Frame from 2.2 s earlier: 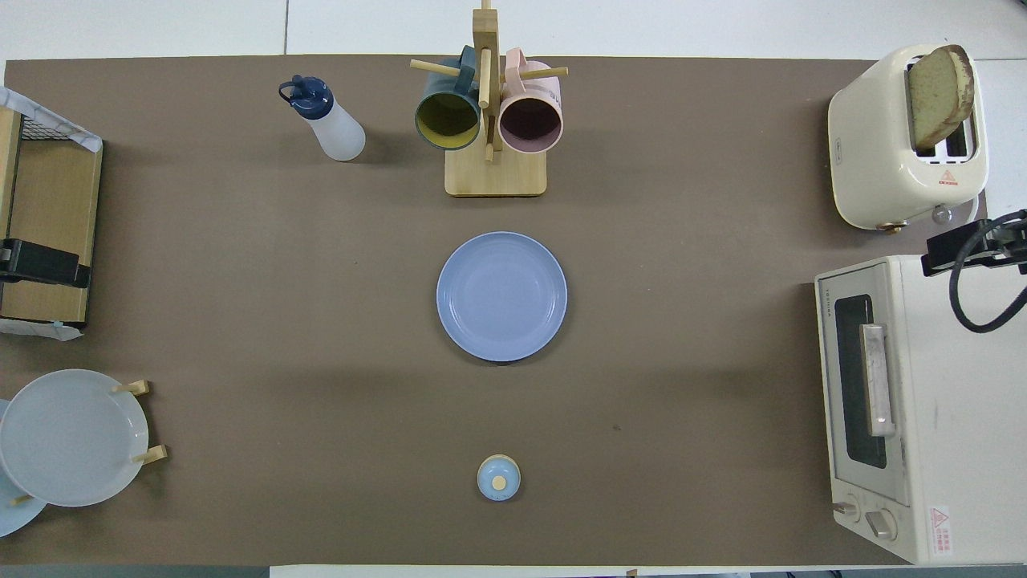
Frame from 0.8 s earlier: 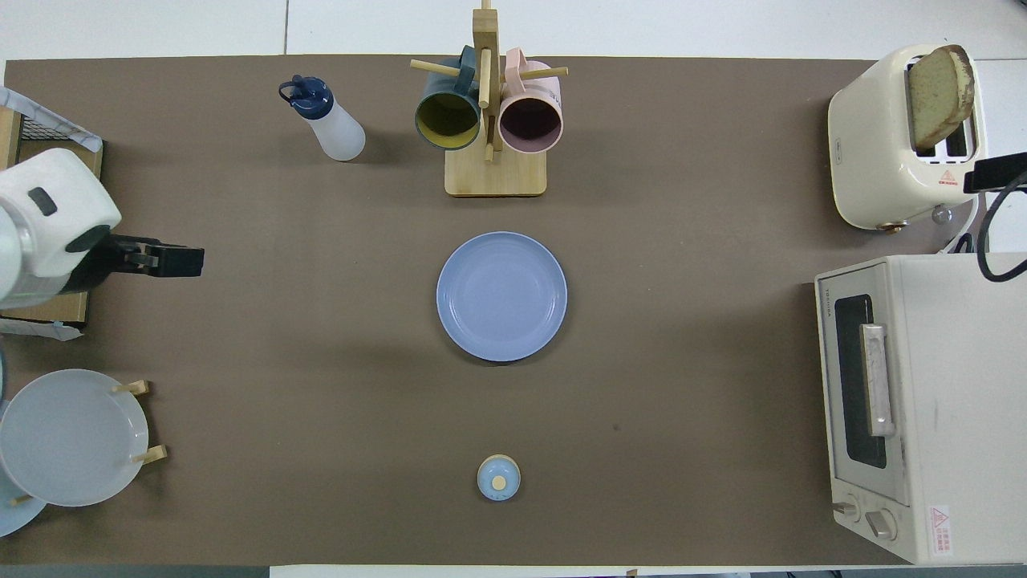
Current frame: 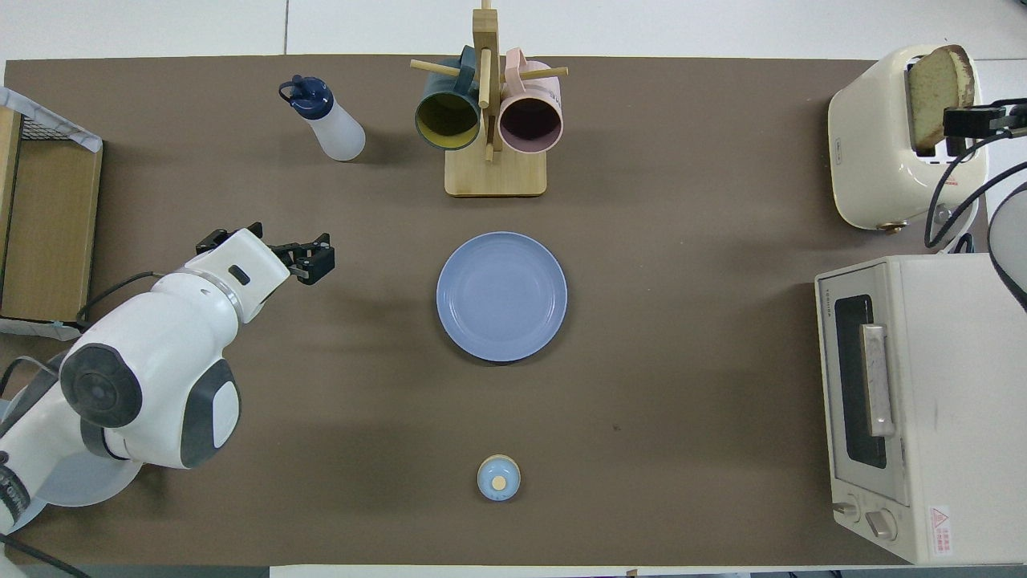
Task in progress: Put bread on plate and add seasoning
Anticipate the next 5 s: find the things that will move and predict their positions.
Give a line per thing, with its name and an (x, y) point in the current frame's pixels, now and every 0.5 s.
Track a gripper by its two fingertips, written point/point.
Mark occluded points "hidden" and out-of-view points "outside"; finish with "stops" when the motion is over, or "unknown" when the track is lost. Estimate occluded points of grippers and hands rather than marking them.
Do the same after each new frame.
slice of bread: (940, 100) (940, 100) (939, 99) (932, 104) (886, 142) (759, 190) (545, 286) (516, 286) (504, 289) (508, 294) (521, 295)
squeeze bottle with blue cap: (327, 120) (327, 120) (327, 120) (327, 120) (327, 120) (327, 120) (327, 120) (328, 118) (330, 105) (325, 98) (308, 86)
robot's left gripper: (321, 235)/(259, 226) (350, 220)/(293, 214) (357, 183)/(302, 182) (365, 152)/(309, 154) (352, 135)/(295, 137) (359, 124)/(303, 126) (359, 120)/(304, 122) (361, 123)/(306, 125) (364, 103)/(309, 107) (351, 101)/(320, 102) (336, 94)/(309, 95)
robot's right gripper: outside/(948, 105) (1007, 65)/(942, 71) (981, 68)/(935, 72) (960, 84)/(953, 85) (937, 100)/(931, 101) (749, 159)/(743, 159) (562, 257)/(557, 257) (517, 265)/(513, 265) (516, 274)/(512, 273) (527, 283)/(520, 282) (560, 287)/(507, 279)

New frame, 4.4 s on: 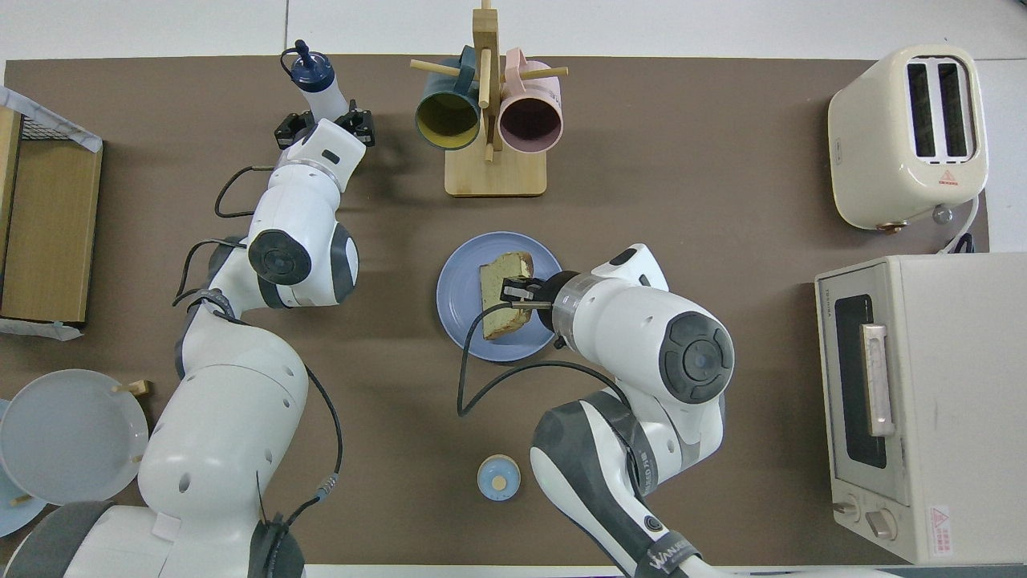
slice of bread: (505, 294) (518, 295) stops
squeeze bottle with blue cap: (327, 100) (311, 88) (291, 82) (255, 105) (270, 210) (356, 290) (386, 352) (389, 365) (391, 375) stops
robot's left gripper: (353, 101)/(319, 103) (342, 98)/(315, 99) (317, 80)/(287, 79) (288, 131)/(257, 118) (294, 243)/(272, 220) (382, 329)/(369, 297) (382, 386)/(377, 350) (385, 401)/(381, 365) stops
robot's right gripper: (525, 283)/(521, 282) (555, 287)/(509, 279) (571, 263)/(509, 257) (580, 264)/(510, 259) (618, 304)/(539, 292) (578, 333)/(498, 308) (539, 340)/(461, 305) (485, 362)/(423, 335) (484, 361)/(430, 334) (473, 361)/(433, 340) (464, 357)/(439, 344)

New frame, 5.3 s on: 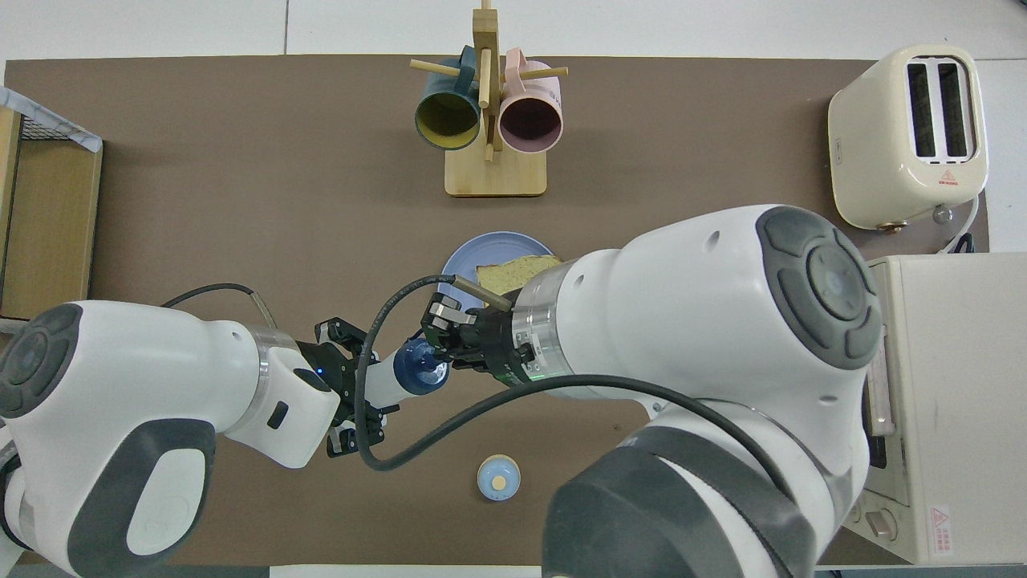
squeeze bottle with blue cap: (393, 377) (393, 377) (395, 376) (398, 373) (400, 372) (397, 372) (381, 349) (366, 312) (373, 307) (391, 320) (398, 322)
robot's left gripper: (391, 404)/(386, 368) (391, 404)/(386, 368) (392, 403)/(386, 367) (395, 398)/(388, 363) (396, 400)/(389, 365) (392, 402)/(385, 367) (367, 380)/(356, 347) (337, 345)/(323, 313) (350, 333)/(338, 302) (371, 347)/(363, 316) (368, 338)/(363, 307)
robot's right gripper: (459, 355)/(444, 347) (458, 351)/(448, 345) (459, 345)/(450, 340) (488, 306)/(481, 299) (497, 296)/(492, 290) (595, 311)/(536, 284) (812, 266)/(734, 266) (890, 254)/(806, 263) (923, 252)/(840, 260) (945, 248)/(863, 261) (974, 250)/(891, 258)

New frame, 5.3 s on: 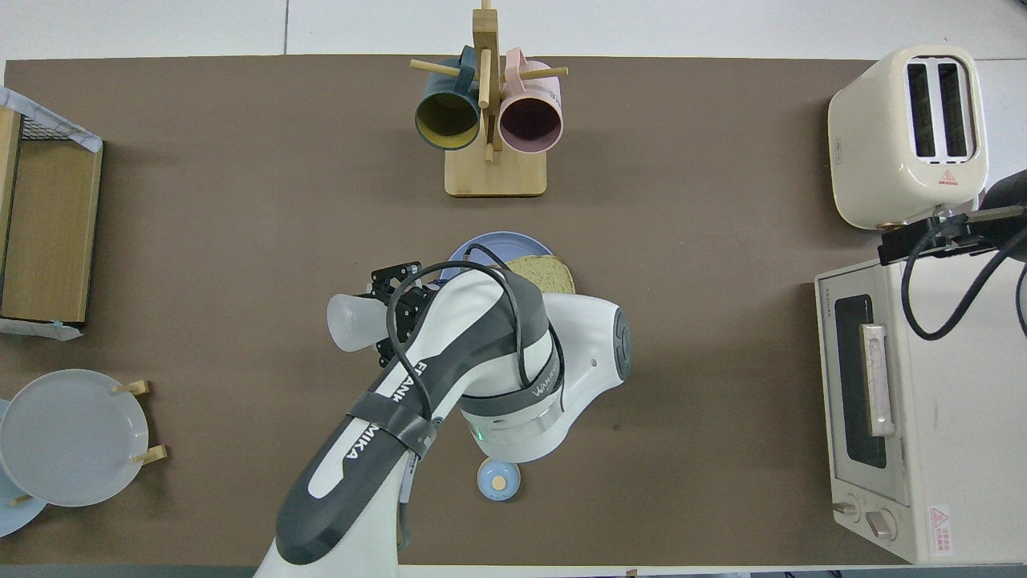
squeeze bottle with blue cap: (393, 316) (384, 306) (374, 295) (404, 313) (406, 313) (380, 294) hidden (322, 159) (299, 137) (291, 126) (305, 110)
robot's left gripper: (355, 326)/(352, 294) (394, 361)/(395, 329) (343, 308)/(340, 276) (382, 330)/(382, 298) (362, 314)/(360, 282) (343, 291)/(329, 262) (295, 238)/(265, 214) (334, 188)/(299, 180) (325, 155)/(292, 154) (328, 140)/(298, 139) (338, 123)/(311, 123)

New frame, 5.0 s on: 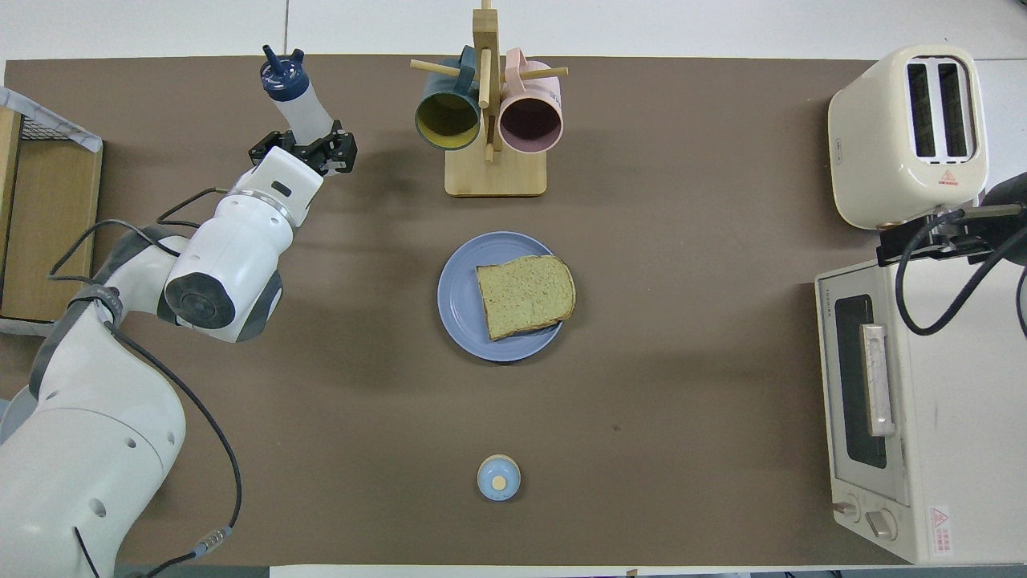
squeeze bottle with blue cap: (305, 111) (307, 96) (326, 109) (327, 116) (326, 130) (326, 140) (329, 148) stops
robot's left gripper: (338, 124)/(311, 124) (342, 100)/(314, 99) (350, 118)/(326, 115) (351, 126)/(328, 123) (359, 142)/(322, 138) (361, 150)/(320, 145) (365, 168)/(314, 162) (347, 187)/(294, 183) (379, 227)/(320, 224) (328, 220)/(251, 227) (180, 227)/(91, 221)

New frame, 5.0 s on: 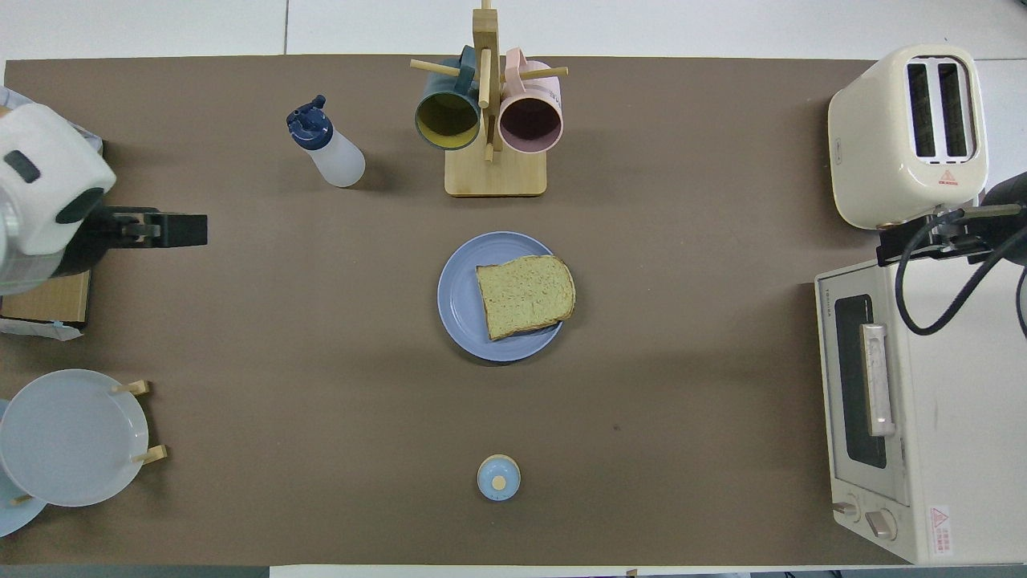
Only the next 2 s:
robot's left gripper: (185, 226)/(96, 221) (100, 253)/(10, 241) (85, 263)/outside (92, 261)/(2, 255) (92, 265)/(2, 260)

